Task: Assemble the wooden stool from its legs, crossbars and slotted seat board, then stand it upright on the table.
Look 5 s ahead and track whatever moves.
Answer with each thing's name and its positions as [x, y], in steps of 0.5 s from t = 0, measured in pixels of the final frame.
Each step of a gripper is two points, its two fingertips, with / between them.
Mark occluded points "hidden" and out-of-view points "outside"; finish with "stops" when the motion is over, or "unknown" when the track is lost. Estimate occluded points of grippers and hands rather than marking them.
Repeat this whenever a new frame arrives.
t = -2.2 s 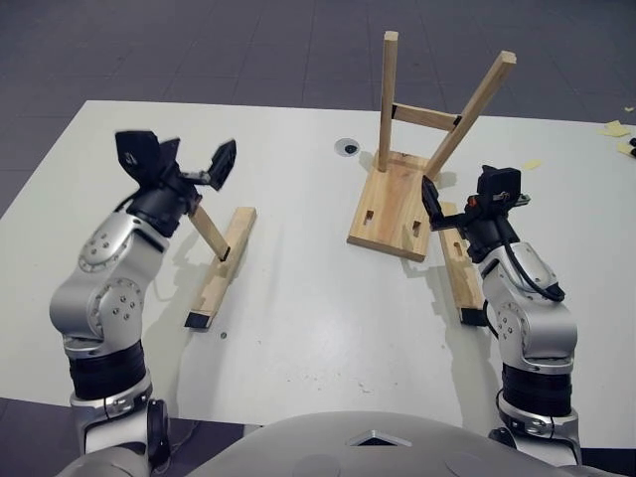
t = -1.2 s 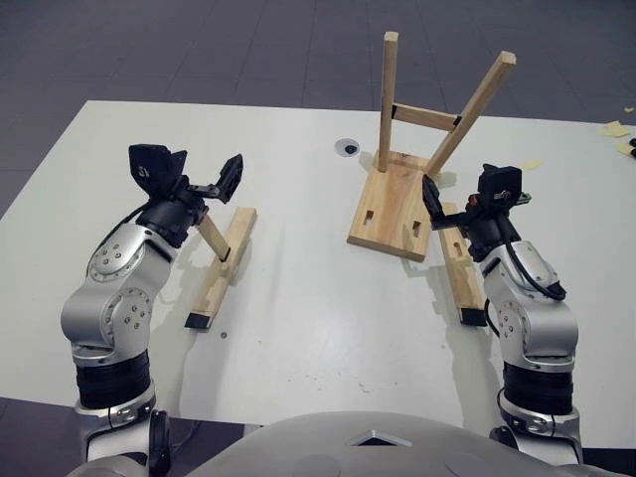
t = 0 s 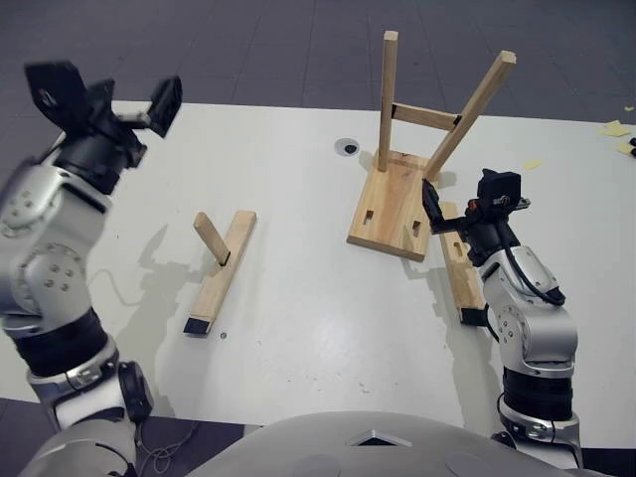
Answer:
wooden leg with crossbar: [219, 268] [219, 268] [223, 200] [229, 114] [255, 50] [362, 77] [403, 102] [426, 112] [473, 149] [504, 165] [510, 164]
left gripper: [112, 80]/[177, 77] [183, 220]/[230, 237] [202, 203]/[243, 223] [209, 146]/[246, 165] [231, 105]/[263, 125] [312, 129]/[339, 155] [344, 146]/[366, 174] [328, 130]/[359, 159] [243, 83]/[297, 97] [213, 73]/[277, 77] [241, 91]/[302, 96]
right gripper: [424, 180]/[484, 169] [427, 196]/[486, 190] [421, 178]/[474, 178] [414, 150]/[460, 156] [408, 116]/[447, 127] [409, 56]/[439, 65] [423, 37]/[450, 45] [463, 51]/[488, 60] [516, 109]/[534, 117] [550, 132]/[563, 140] [555, 128]/[568, 136]

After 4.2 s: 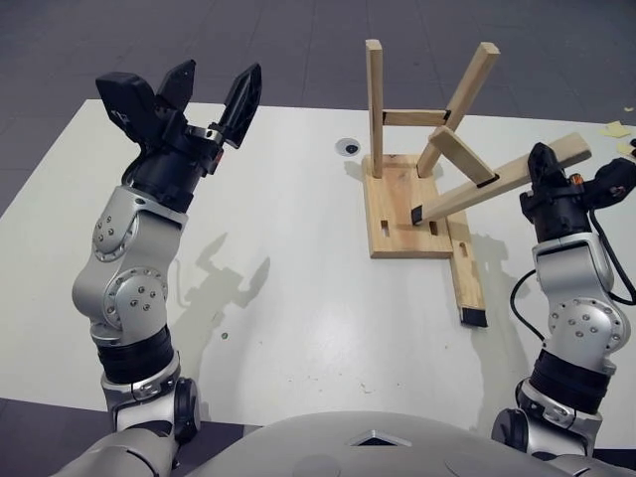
wooden stool seat with two legs attached: [415, 165] [412, 165] [410, 165] [409, 165] [404, 167] [397, 167] [396, 165] [399, 167] [399, 166] [399, 163] [400, 159]
wooden leg with crossbar: [494, 173] [511, 160] [511, 166] [513, 171] [502, 175] [484, 175] [476, 172] [476, 175] [478, 173] [481, 169] [473, 169]
left gripper: [193, 61]/[258, 64] [227, 82]/[289, 86] [244, 95]/[304, 100] [247, 103]/[306, 108] [247, 107]/[305, 112] [252, 110]/[310, 117] [262, 115]/[320, 124] [266, 118]/[324, 129] [270, 120]/[328, 133] [277, 124]/[335, 138] [285, 128]/[342, 142]
right gripper: [539, 143]/[553, 150] [557, 125]/[570, 133] [554, 128]/[569, 135] [551, 130]/[567, 136] [531, 136]/[552, 140] [499, 137]/[527, 137] [487, 134]/[517, 133] [486, 139]/[516, 139] [506, 97]/[538, 97] [538, 28]/[576, 28] [542, 10]/[575, 10]

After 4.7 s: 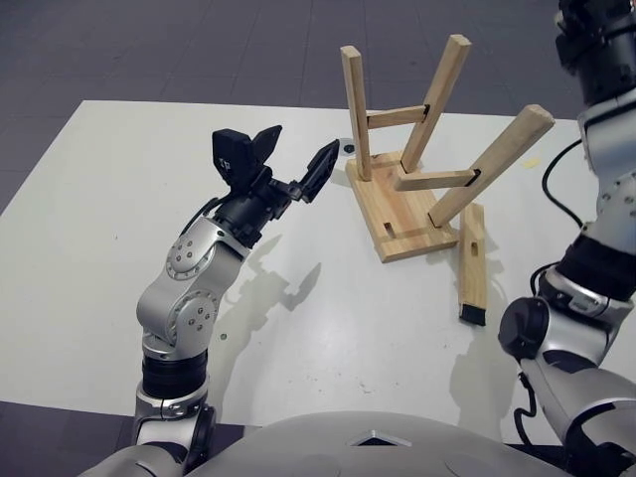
wooden stool seat with two legs attached: [399, 162] [401, 158] [402, 153] [410, 153] stops
wooden leg with crossbar: [482, 167] [467, 170] [451, 173] [457, 173] stops
slotted wooden leg: [472, 263] [472, 263] [472, 262] [473, 262] [473, 262] [472, 262] [472, 262] [481, 262] [497, 235] [469, 134] [429, 15]
left gripper: [280, 125]/[338, 140] [288, 130]/[345, 143] [295, 134]/[352, 146] [291, 134]/[348, 146] [277, 146]/[332, 161] [277, 185]/[321, 213] [290, 188]/[329, 223] [289, 186]/[329, 222] [288, 184]/[328, 220] [282, 102]/[352, 122] [273, 0]/[383, 0]
right gripper: [552, 0]/[591, 0] [536, 16]/[564, 17] [520, 33]/[538, 35] [508, 21]/[527, 25] [541, 8]/[558, 11] [565, 120]/[610, 116] [479, 242]/[529, 230] [459, 269]/[492, 254] [484, 244]/[511, 235] [446, 134]/[487, 128] [392, 4]/[452, 0]

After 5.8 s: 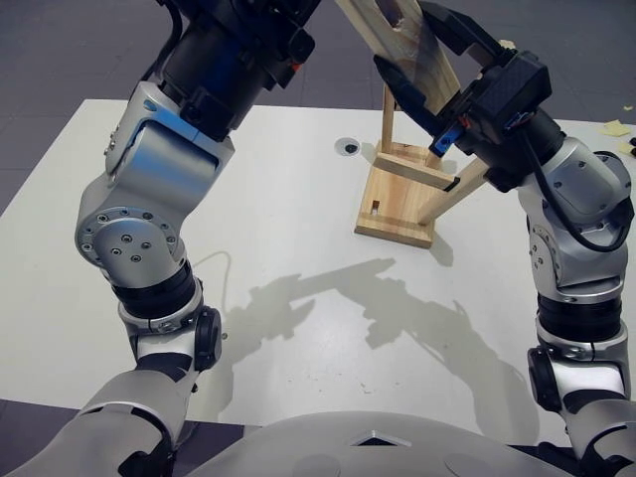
wooden leg with crossbar: [461, 173] [459, 172] [458, 171] [443, 171] [393, 169] [394, 169] [395, 169] [394, 171] [391, 175] stops
slotted wooden leg: [391, 12] [330, 18] [268, 25] [224, 34] [245, 57] [274, 80] [304, 103] [319, 119] [314, 123] stops
left gripper: [308, 0]/[353, 0] [262, 0]/[303, 0] [216, 0]/[253, 0] [183, 0]/[218, 0] [205, 6]/[242, 6] [242, 34]/[275, 36] [280, 62]/[308, 66] [299, 81]/[325, 86] [293, 85]/[319, 89] [286, 89]/[312, 91] [294, 90]/[320, 94]
right gripper: [376, 57]/[419, 2] [416, 93]/[470, 46] [457, 130]/[522, 89] [486, 150]/[558, 119] [467, 115]/[529, 101] [439, 126]/[487, 112] [412, 137]/[445, 123] [395, 144]/[420, 130] [393, 148]/[417, 134] stops

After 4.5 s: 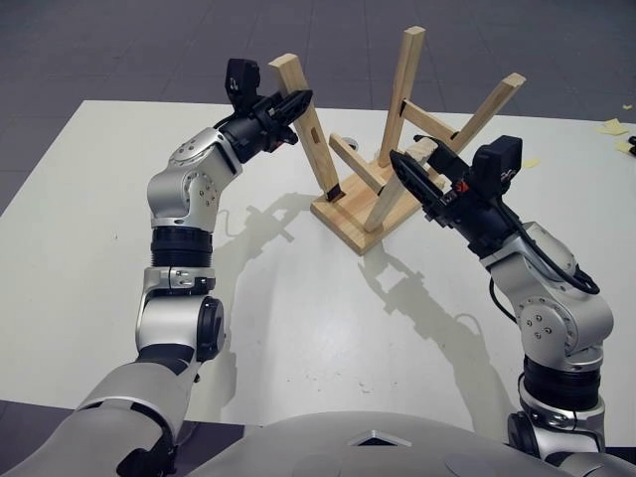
slotted wooden leg: [309, 127] [314, 127] [314, 127] [313, 128] [314, 129] [322, 131] [317, 123] [322, 122] [319, 120] [312, 111] [315, 121]
left gripper: [286, 89]/[312, 91] [294, 90]/[320, 94] [294, 91]/[320, 95] [292, 93]/[318, 98] [293, 94]/[319, 100] [303, 94]/[329, 100] [299, 86]/[324, 90] [304, 85]/[330, 90] [301, 83]/[327, 88] [294, 73]/[319, 77] [297, 84]/[322, 88]

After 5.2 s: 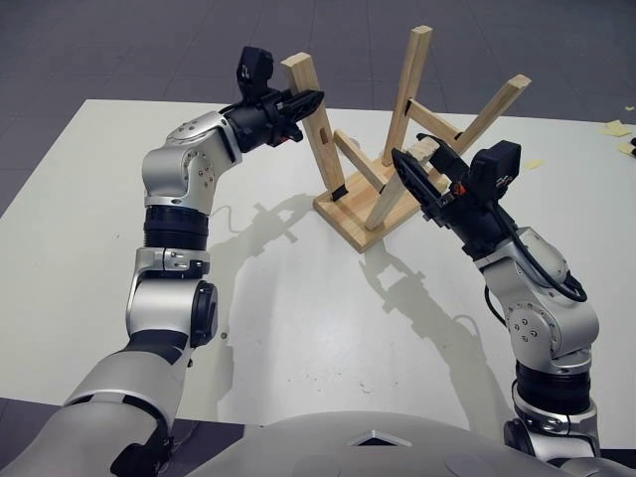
wooden stool seat with two legs attached: [410, 157] [411, 157] [412, 156] [412, 156] [412, 157] [410, 159] [407, 160] [409, 163] [416, 167] [424, 172] [419, 170]
wooden leg with crossbar: [391, 177] [391, 177] [391, 177] [391, 177] [391, 179] [388, 182] [384, 183] [383, 186] [389, 193] [394, 202] [391, 200]
slotted wooden leg: [317, 125] [317, 126] [320, 130] [321, 131] [323, 132] [323, 133] [322, 134] [323, 135] [330, 138] [337, 139] [331, 142]
left gripper: [298, 88]/[324, 93] [300, 91]/[325, 96] [302, 93]/[328, 100] [304, 94]/[330, 101] [307, 96]/[333, 103] [308, 96]/[333, 104] [307, 96]/[332, 105] [310, 98]/[335, 107] [317, 101]/[342, 110] [325, 102]/[351, 113] [320, 105]/[345, 116]
right gripper: [393, 150]/[416, 135] [393, 150]/[416, 135] [393, 150]/[416, 135] [394, 151]/[418, 136] [394, 156]/[417, 141] [389, 163]/[411, 144] [379, 169]/[402, 148] [404, 116]/[422, 96] [424, 56]/[440, 39] [350, 129]/[387, 110] [334, 161]/[370, 130]

